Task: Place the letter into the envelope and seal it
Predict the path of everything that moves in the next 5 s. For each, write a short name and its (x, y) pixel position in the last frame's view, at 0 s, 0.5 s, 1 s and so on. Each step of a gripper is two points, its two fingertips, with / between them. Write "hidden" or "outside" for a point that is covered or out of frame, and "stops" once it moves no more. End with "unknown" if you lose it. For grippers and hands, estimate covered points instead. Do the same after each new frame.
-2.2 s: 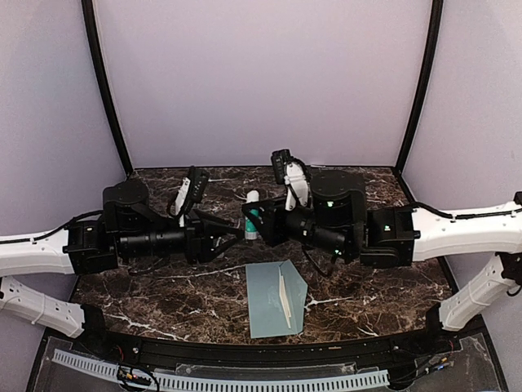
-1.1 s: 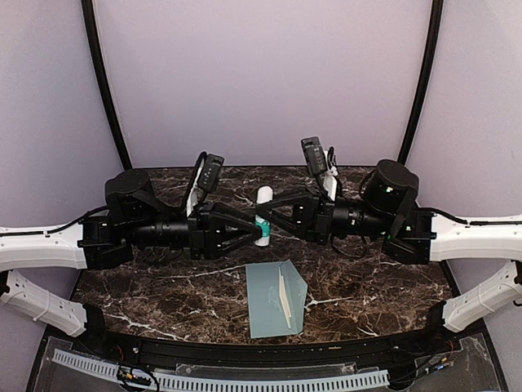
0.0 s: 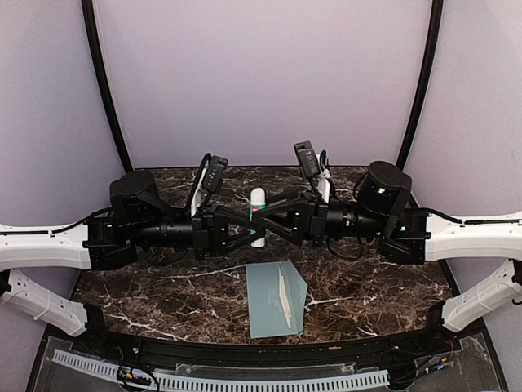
white and green glue stick: (258, 217) (240, 203) (240, 203) (240, 203) (241, 203) (241, 203) (239, 209) (239, 213) (231, 207) (214, 195) (220, 206)
robot's left gripper: (264, 227)/(264, 231) (247, 211)/(248, 214) (247, 210)/(248, 213) (248, 213)/(249, 216) (249, 214)/(249, 216) (248, 214)/(250, 220) (245, 200)/(246, 205) (244, 197)/(244, 199) (242, 202)/(241, 205) (213, 180)/(216, 179) (219, 195)/(223, 194)
robot's right gripper: (253, 216)/(254, 207) (259, 221)/(260, 210) (243, 241)/(244, 231) (238, 235)/(240, 227) (238, 234)/(238, 230) (238, 235)/(238, 231) (236, 240)/(236, 236) (238, 241)/(238, 237) (250, 242)/(245, 234) (243, 232)/(255, 223) (221, 237)/(237, 226)

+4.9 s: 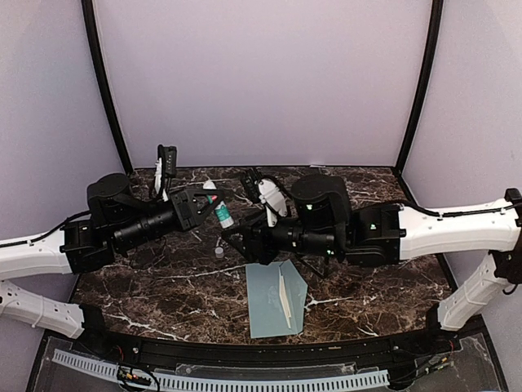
white and green glue stick: (219, 205) (223, 209) (227, 211) (231, 213) (235, 215) (232, 215) (223, 202) (222, 202) (227, 212) (233, 226) (238, 236)
robot's left gripper: (219, 194)/(223, 193) (225, 199)/(229, 199) (227, 200)/(231, 199) (234, 202)/(237, 203) (242, 206)/(240, 209) (233, 201)/(233, 204) (225, 189)/(225, 191) (223, 191)/(224, 193) (220, 193)/(220, 195) (216, 208)/(223, 210) (228, 226)/(235, 229)
robot's right gripper: (223, 235)/(239, 223) (221, 235)/(235, 225) (224, 232)/(230, 227) (228, 236)/(233, 231) (234, 244)/(234, 240) (252, 221)/(252, 212) (231, 227)/(235, 222) (218, 216)/(220, 213) (216, 216)/(218, 214) (234, 233)/(235, 230) (239, 250)/(240, 246)

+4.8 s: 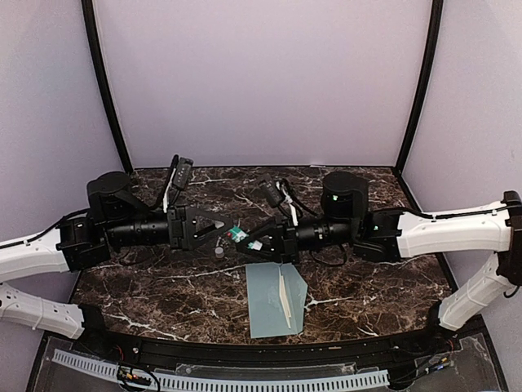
white and green glue stick: (237, 235) (239, 238) (240, 239) (239, 241) (238, 239) (237, 218) (240, 215) (241, 212) (241, 207) (241, 207) (246, 205)
robot's left gripper: (224, 219)/(232, 222) (234, 234)/(237, 235) (236, 237)/(238, 238) (236, 236)/(238, 236) (237, 235)/(238, 235) (234, 212)/(234, 212) (239, 206)/(240, 206) stops
robot's right gripper: (238, 247)/(239, 243) (239, 251)/(240, 247) (239, 251)/(240, 247) (238, 252)/(239, 248) (239, 250)/(240, 245) (257, 232)/(262, 225) (244, 214)/(246, 213) (242, 209)/(243, 209) (241, 210)/(242, 210) (241, 210)/(242, 209) (246, 208)/(247, 207)

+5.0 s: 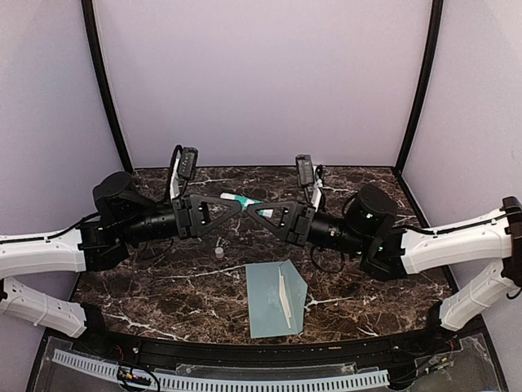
white and green glue stick: (247, 204) (294, 221) (309, 262) (299, 296) (289, 302) (285, 302) (284, 301) (283, 299) (284, 295) (285, 289) (286, 282)
robot's left gripper: (239, 204)/(239, 204) (226, 225)/(233, 225) (238, 277)/(249, 276) (249, 292)/(257, 290) (260, 290)/(267, 289) (260, 294)/(265, 293) (260, 294)/(264, 295) (260, 295)/(264, 295) (260, 295)/(264, 295) (260, 295)/(264, 295) (248, 288)/(257, 288)
robot's right gripper: (248, 208)/(249, 207) (294, 206)/(298, 206) (310, 267)/(314, 266) (296, 302)/(301, 300) (286, 304)/(291, 302) (282, 303)/(288, 301) (282, 305)/(288, 303) (281, 300)/(287, 298) (281, 299)/(288, 298) (279, 299)/(286, 297) (283, 288)/(289, 287)

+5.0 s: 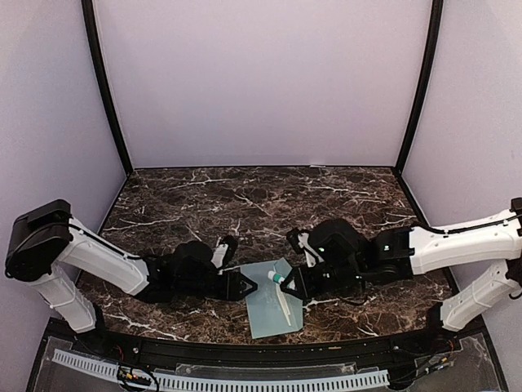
white and green glue stick: (286, 282) (292, 264) (284, 258) (278, 267) (276, 269) (275, 265) (268, 243) (268, 238) (269, 239) (277, 258) (286, 278)
robot's left gripper: (245, 285)/(256, 285) (244, 254)/(256, 256) (262, 258)/(264, 258) (270, 260)/(270, 259) (273, 266)/(273, 265) (274, 265)/(274, 265) (267, 240)/(265, 239) (266, 235)/(264, 234) (267, 235)/(265, 234) (266, 233)/(264, 233) (250, 248)/(254, 244)
robot's right gripper: (283, 286)/(289, 284) (288, 270)/(291, 268) (286, 267)/(287, 265) (280, 277)/(281, 275) (279, 279)/(280, 276) (279, 276)/(280, 274) (282, 250)/(284, 247) (270, 249)/(272, 247) (268, 240)/(269, 239) (267, 238)/(268, 237) (287, 255)/(291, 254)

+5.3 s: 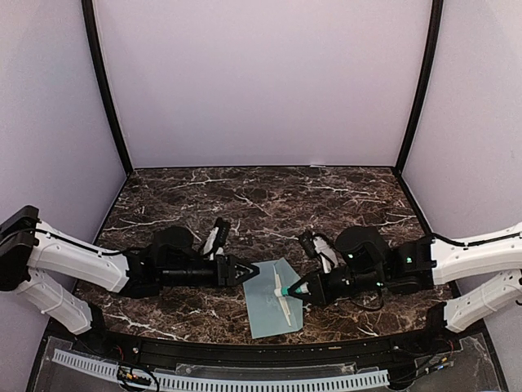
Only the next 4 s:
white and green glue stick: (292, 291) (288, 301) (285, 302) (282, 302) (280, 297) (278, 290) (277, 286) (278, 289) (279, 296)
robot's left gripper: (249, 272)/(258, 270) (257, 286)/(263, 286) (257, 292)/(262, 292) (256, 296)/(259, 296) stops
robot's right gripper: (290, 291)/(295, 289) (284, 303)/(289, 300) (281, 303)/(286, 300) (279, 304)/(285, 302) (277, 299)/(283, 297) (275, 294)/(282, 292) (274, 287)/(280, 285) (275, 296)/(281, 294) (277, 305)/(283, 303)

